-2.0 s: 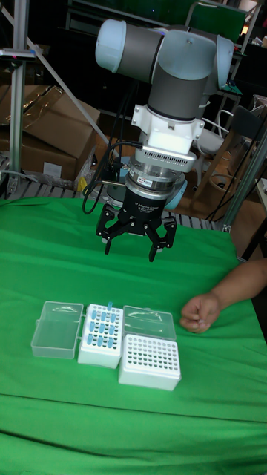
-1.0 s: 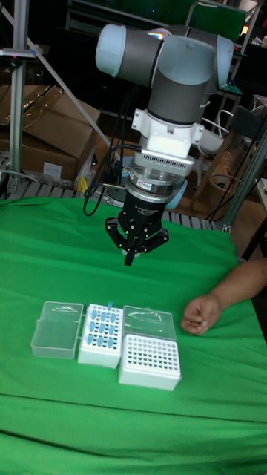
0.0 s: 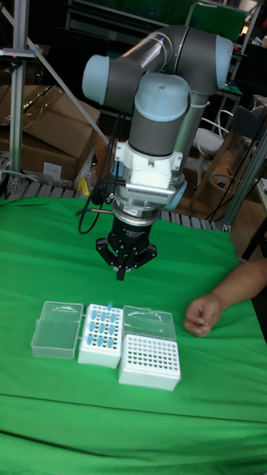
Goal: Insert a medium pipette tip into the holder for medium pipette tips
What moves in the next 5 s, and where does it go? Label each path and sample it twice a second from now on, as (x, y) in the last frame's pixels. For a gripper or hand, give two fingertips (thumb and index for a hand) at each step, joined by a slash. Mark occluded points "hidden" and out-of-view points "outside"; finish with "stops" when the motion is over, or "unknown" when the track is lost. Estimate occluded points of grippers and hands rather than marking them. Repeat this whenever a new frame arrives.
black two-finger gripper: (118, 280)/(121, 280) (115, 283)/(119, 284) (110, 282)/(115, 283) (106, 283)/(120, 284) (107, 288)/(122, 289) (103, 298)/(119, 298) (103, 301)/(118, 301) (103, 304)/(118, 304) (103, 306)/(118, 306) (103, 307)/(117, 307) (104, 307)/(115, 307)
human hand: (206, 324)/(203, 322) (206, 325)/(204, 323) (211, 328)/(205, 324) (204, 318)/(205, 322) (203, 315)/(206, 321) (199, 311)/(208, 314) (201, 313)/(207, 316) (201, 314)/(206, 317) (203, 314)/(203, 318) (205, 315)/(201, 318) (205, 315)/(203, 318)

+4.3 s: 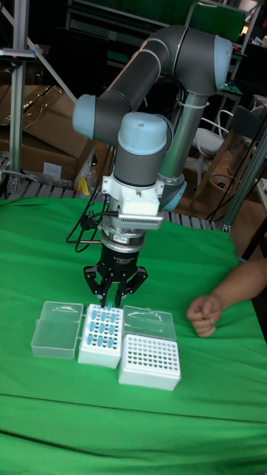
blue pipette tip: (110, 307) (109, 307) (109, 307) (109, 306) (111, 300) (117, 291) (128, 283) (142, 280) (146, 280) (150, 280) (154, 282)
black two-finger gripper: (103, 307)/(118, 307) (104, 307)/(116, 307) (105, 307)/(114, 308) (106, 308)/(112, 308) (108, 299)/(115, 300) (115, 288)/(122, 288) (127, 278)/(134, 279) (142, 276)/(148, 276) (146, 276)/(152, 277) (150, 275)/(157, 276) (154, 277)/(161, 278)
human hand: (205, 314)/(201, 318) (205, 315)/(203, 318) (205, 315)/(205, 319) (204, 316)/(206, 319) (212, 326)/(207, 320) (214, 327)/(206, 322) (212, 327)/(204, 323) (209, 326)/(203, 324) (213, 328)/(205, 325) (214, 329)/(206, 326) (215, 330)/(207, 327)

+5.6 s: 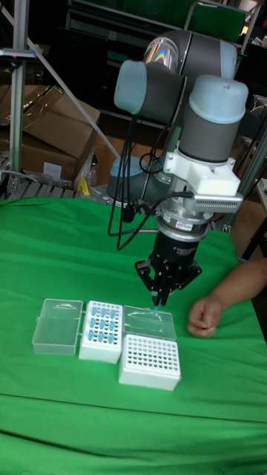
white tip holder with clear rear-hinged lid: (149, 349) (149, 349) (149, 349) (149, 349) (150, 349) (150, 349) (150, 350) (150, 352) (150, 354) stops
blue pipette tip: (157, 307) (145, 322) (137, 329) (138, 337) (139, 342) (138, 343) (137, 341) (136, 334) (135, 331) (136, 333) (136, 334)
black two-finger gripper: (156, 305)/(163, 305) (146, 318)/(153, 318) (138, 324)/(145, 324) (139, 332)/(146, 332) (140, 337)/(147, 336) (139, 338)/(146, 337) (138, 337)/(144, 336) (136, 330)/(143, 330) (135, 327)/(142, 326) (136, 328)/(143, 328) (136, 330)/(143, 330)
human hand: (208, 326)/(206, 326) (210, 326)/(207, 327) (211, 325)/(208, 327) (194, 328)/(176, 323) (187, 329)/(165, 322) (188, 329)/(168, 324) (189, 329)/(170, 326) (189, 332)/(171, 328) (191, 334)/(170, 330) stops

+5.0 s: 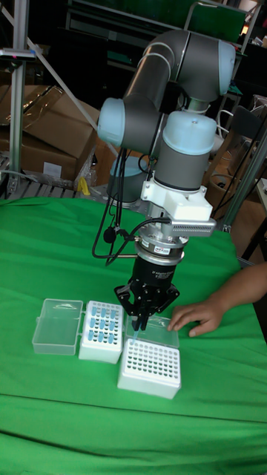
white tip box with clear side-hinged lid and blue tips: (79, 330) (79, 330) (79, 330) (79, 330) (79, 330) (79, 330) (79, 330) (80, 330) (83, 331) (84, 333) (84, 334)
blue pipette tip: (136, 334) (134, 338) (132, 340) (132, 340) (133, 341) (133, 341) (133, 341) (133, 341) (136, 341) stops
black two-finger gripper: (136, 330)/(143, 330) (129, 328)/(139, 326) (125, 324)/(136, 322) (120, 315)/(133, 313) (116, 305)/(129, 304) (115, 306)/(128, 305) (114, 307)/(127, 306) (114, 309)/(126, 308) (112, 313)/(125, 312) (113, 315)/(125, 314) (113, 316)/(126, 315)
human hand: (191, 334)/(169, 329) (190, 335)/(169, 329) (190, 335)/(169, 329) (190, 335)/(169, 329) (190, 335)/(169, 329) (167, 328)/(140, 318) (145, 321)/(111, 307) (127, 316)/(88, 299) (129, 318)/(90, 304) (130, 320)/(91, 307) (132, 317)/(98, 306)

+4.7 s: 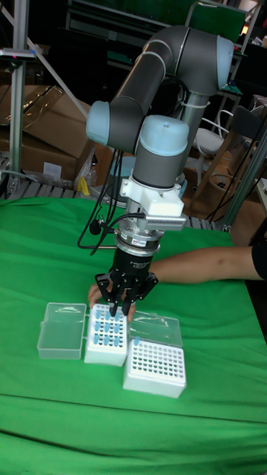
white tip holder with clear rear-hinged lid: (155, 355) (155, 355) (155, 355) (155, 355) (155, 355) (155, 355) (155, 355) (156, 353) (155, 345) (151, 330) (149, 329)
blue pipette tip: (137, 341) (137, 341) (137, 341) (137, 341) (137, 341) (137, 341) (137, 341) (138, 340) (137, 332) (133, 316) (132, 316)
blue pipette tip: (117, 317) (117, 317) (117, 317) (117, 317) (117, 317) (117, 317) (118, 317) (117, 316) (117, 314) (117, 309) (124, 304)
black two-finger gripper: (113, 316)/(126, 315) (113, 316)/(126, 315) (113, 317)/(126, 316) (114, 317)/(126, 316) (114, 317)/(126, 316) (115, 319)/(126, 318) (116, 320)/(125, 320) (116, 320)/(123, 319) (115, 316)/(121, 316) (116, 309)/(122, 308) (124, 302)/(130, 302)
human hand: (129, 321)/(91, 307) (134, 314)/(103, 305) (140, 308)/(115, 302) (143, 304)/(122, 301) (142, 304)/(122, 301) (142, 305)/(123, 302) (143, 305)/(124, 302) (164, 318)/(151, 315) (177, 322)/(169, 318) (172, 311)/(164, 304) (171, 311)/(162, 304)

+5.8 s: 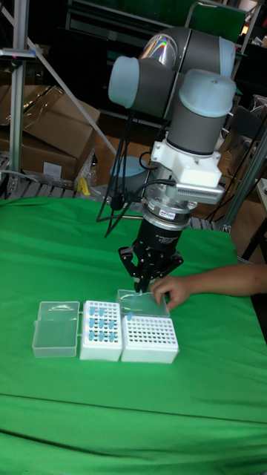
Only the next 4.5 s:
white tip holder with clear rear-hinged lid: (147, 328) (147, 328) (147, 328) (147, 329) (148, 329) (148, 330) (148, 330) (150, 332) (158, 336) (166, 341)
blue pipette tip: (130, 316) (130, 317) (130, 317) (130, 317) (130, 317) (130, 318) (131, 318) (133, 318) (143, 318) (153, 318)
blue pipette tip: (136, 297) (137, 302) (138, 306) (139, 311) (138, 313) (137, 315) (136, 317) (137, 318) (147, 319) (156, 320)
black two-finger gripper: (137, 292)/(144, 293) (138, 297)/(145, 298) (140, 302)/(146, 302) (140, 306)/(147, 307) (138, 309)/(146, 309) (133, 309)/(143, 310) (122, 308)/(134, 307) (115, 307)/(128, 306) (109, 309)/(122, 307) (103, 311)/(115, 309)
human hand: (168, 311)/(159, 303) (168, 311)/(160, 304) (168, 311)/(160, 305) (169, 311)/(161, 306) (169, 312)/(161, 306) (170, 312)/(161, 307) (171, 312)/(162, 307) (174, 314)/(166, 309) (189, 320)/(181, 319) (204, 327)/(196, 328)

